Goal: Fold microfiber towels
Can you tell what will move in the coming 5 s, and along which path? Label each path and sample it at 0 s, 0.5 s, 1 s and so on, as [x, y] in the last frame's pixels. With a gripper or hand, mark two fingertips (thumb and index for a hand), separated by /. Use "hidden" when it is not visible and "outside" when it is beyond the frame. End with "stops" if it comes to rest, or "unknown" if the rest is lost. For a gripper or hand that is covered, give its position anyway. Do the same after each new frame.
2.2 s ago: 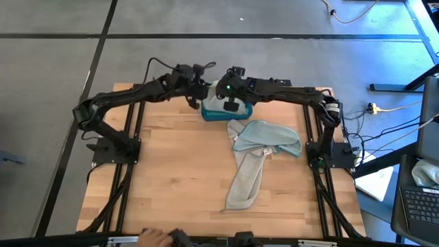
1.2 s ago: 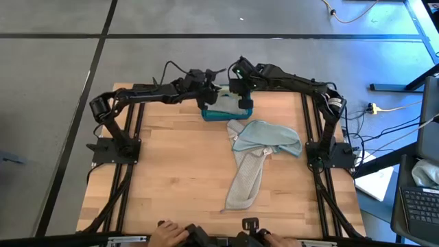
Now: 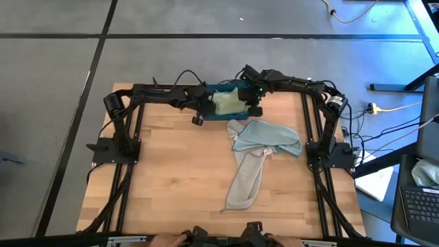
hand on the left: [187, 237]/[179, 235] [181, 232]/[174, 231] [186, 236]/[179, 234] [190, 239]/[183, 238] [195, 243]/[188, 242] [192, 240]/[188, 236] [190, 237]/[187, 231] stops
hand on the right: [268, 238]/[274, 235] [263, 239]/[270, 237] [262, 236]/[267, 231] [262, 232]/[264, 226] [261, 228]/[261, 220] [262, 228]/[262, 219] [263, 227]/[263, 218] [262, 229]/[263, 221] [262, 230]/[264, 222] [263, 228]/[263, 220] [262, 225]/[262, 217]
robot's left gripper: [212, 109]/[211, 110] [209, 100]/[209, 101] [217, 105]/[216, 108] [218, 105]/[217, 109] [224, 103]/[223, 110] [218, 103]/[218, 110] stops
robot's right gripper: [246, 105]/[246, 105] [241, 107]/[241, 106] [235, 102]/[235, 101] [238, 104]/[238, 103] [237, 98]/[237, 97] [238, 100]/[238, 93] [239, 93]/[240, 85] [233, 103]/[233, 96] [235, 103]/[236, 99] [233, 98]/[234, 89] [234, 100]/[236, 92]

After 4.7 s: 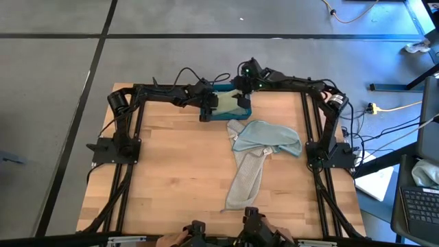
hand on the right: [263, 226]/[263, 218] [262, 225]/[262, 216] [262, 229]/[263, 221] [261, 242]/[263, 237] outside outside outside outside outside outside outside
robot's left gripper: [216, 102]/[216, 109] [216, 103]/[216, 109] [215, 100]/[215, 106] [218, 94]/[218, 101] [210, 98]/[210, 104] [192, 108]/[192, 114] [191, 118]/[191, 124] stops
robot's right gripper: [233, 97]/[234, 88] [235, 99]/[236, 93] [233, 90]/[235, 83] [229, 99]/[231, 92] [230, 120]/[232, 112] [244, 124]/[246, 117] [247, 132]/[248, 125] [247, 143]/[246, 135] [245, 137]/[246, 129] [245, 124]/[248, 116] [246, 125]/[248, 117]

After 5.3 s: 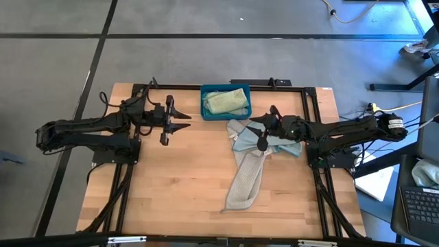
robot's left gripper: [191, 118]/[191, 124] [191, 118]/[191, 124] [191, 118]/[191, 124] [191, 118]/[191, 124] [191, 118]/[191, 124] [191, 118]/[191, 124] [191, 118]/[191, 124] [191, 117]/[190, 123] [195, 117]/[195, 123] [205, 120]/[206, 125] [204, 128]/[205, 133]
robot's right gripper: [246, 127]/[249, 119] [247, 128]/[249, 120] [247, 128]/[249, 120] [247, 128]/[250, 120] [247, 126]/[250, 119] [247, 127]/[250, 119] [248, 133]/[250, 125] [249, 128]/[252, 121] [243, 140]/[245, 133] [235, 153]/[236, 145] [233, 149]/[235, 142]

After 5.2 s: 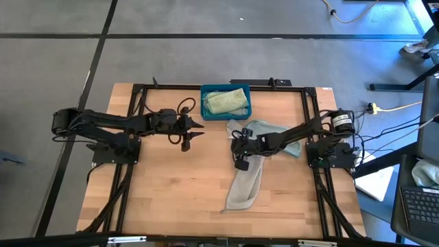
light blue towel: [266, 137] [266, 137] [266, 137] [266, 137] [258, 135] [249, 132] [242, 132] [236, 132] stops
robot's left gripper: [204, 128]/[204, 133] [204, 128]/[204, 133] [204, 128]/[204, 133] [204, 128]/[204, 133] [204, 127]/[204, 133] [207, 130]/[206, 135] [210, 133]/[209, 139] [211, 132]/[209, 143] [216, 127]/[213, 138] [223, 134]/[220, 144] [221, 135]/[219, 143]
robot's right gripper: [232, 152]/[234, 145] [235, 147]/[237, 140] [236, 146]/[238, 139] [237, 147]/[237, 145] [234, 139]/[234, 139] [238, 121]/[238, 120] [240, 104]/[240, 104] [239, 106]/[239, 106] stops

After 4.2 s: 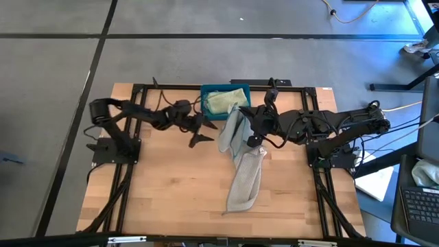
light blue towel: [235, 132] [236, 133] [236, 133] [235, 133] [234, 134] [230, 134] [219, 129] [205, 124] [200, 128] [196, 125] [189, 125]
robot's left gripper: [218, 129]/[214, 140] [223, 134]/[219, 144] [223, 136]/[220, 143] [223, 140]/[220, 147] [218, 140]/[217, 142] [209, 130]/[209, 130] [182, 115]/[182, 115] [163, 110]/[163, 110] [152, 112]/[152, 112] [151, 117]/[151, 117] [141, 105]/[141, 105]
robot's right gripper: [239, 108]/[239, 107] [239, 109]/[239, 108] [239, 109]/[239, 109] [239, 109]/[239, 109] [240, 110]/[240, 109] [243, 113]/[243, 113] [236, 112]/[236, 112] [228, 111]/[228, 111] [229, 105]/[229, 105] [224, 116]/[224, 116] [222, 101]/[222, 100]

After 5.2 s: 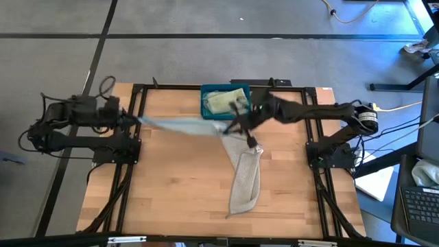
light blue towel: [185, 126] [194, 165] stops
robot's left gripper: [143, 119]/[143, 119] [150, 157]/[150, 157] [151, 163]/[151, 163] [155, 157]/[155, 157] [157, 153]/[157, 153] [159, 153]/[159, 153] [158, 151]/[160, 154] [163, 143]/[164, 146] [178, 156]/[178, 159] [180, 160]/[180, 163] [178, 164]/[178, 167]
robot's right gripper: [221, 131]/[221, 131] [230, 173]/[230, 173] [229, 164]/[229, 164] [226, 162]/[225, 161] [230, 157]/[230, 157] [232, 157]/[232, 155] [233, 154]/[233, 147] [238, 148]/[239, 141] [235, 170]/[233, 165] [229, 158]/[229, 156] [236, 149]/[236, 147]

